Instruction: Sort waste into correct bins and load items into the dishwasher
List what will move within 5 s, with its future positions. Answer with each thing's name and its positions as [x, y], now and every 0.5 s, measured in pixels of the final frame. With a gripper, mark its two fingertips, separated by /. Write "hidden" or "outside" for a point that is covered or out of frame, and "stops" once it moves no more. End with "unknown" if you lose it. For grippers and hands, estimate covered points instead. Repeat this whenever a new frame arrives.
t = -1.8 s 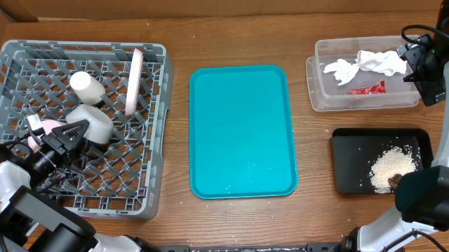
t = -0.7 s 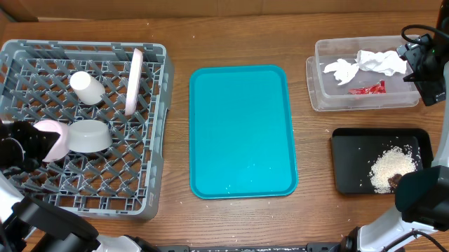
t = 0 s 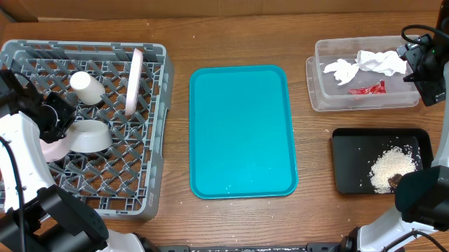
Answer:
robot's left gripper: [74, 117]/[74, 117] [86, 137]/[86, 137] [56, 134]/[56, 134] [93, 130]/[102, 116] [110, 155]/[133, 137] [86, 178]/[120, 157] [90, 176]/[126, 162] [125, 153]/[161, 163] [123, 148]/[163, 150] [124, 150]/[162, 148] [117, 146]/[155, 142]

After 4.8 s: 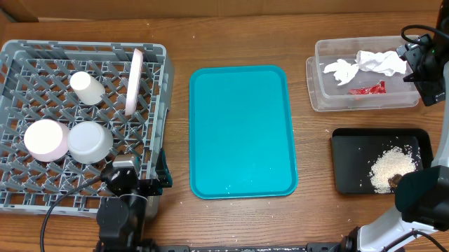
robot's left gripper: [122, 152]/[160, 149] [118, 145]/[156, 141] [123, 150]/[159, 146] stops
robot's right gripper: [407, 61]/[427, 96] [407, 61]/[427, 96] [407, 61]/[427, 96] [407, 61]/[427, 96] [407, 61]/[427, 96] [419, 54]/[441, 90] [424, 60]/[442, 100] [395, 107]/[414, 137] [389, 127]/[411, 153] [377, 146]/[401, 168] [359, 136]/[392, 145]

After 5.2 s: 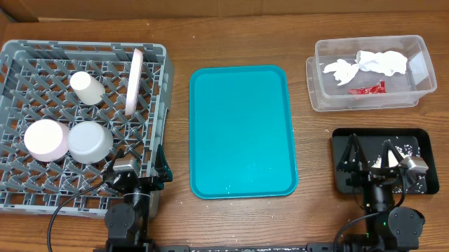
robot's right gripper: [353, 135]/[385, 141] [347, 134]/[379, 137] [338, 138]/[371, 140] [337, 139]/[372, 142] stops

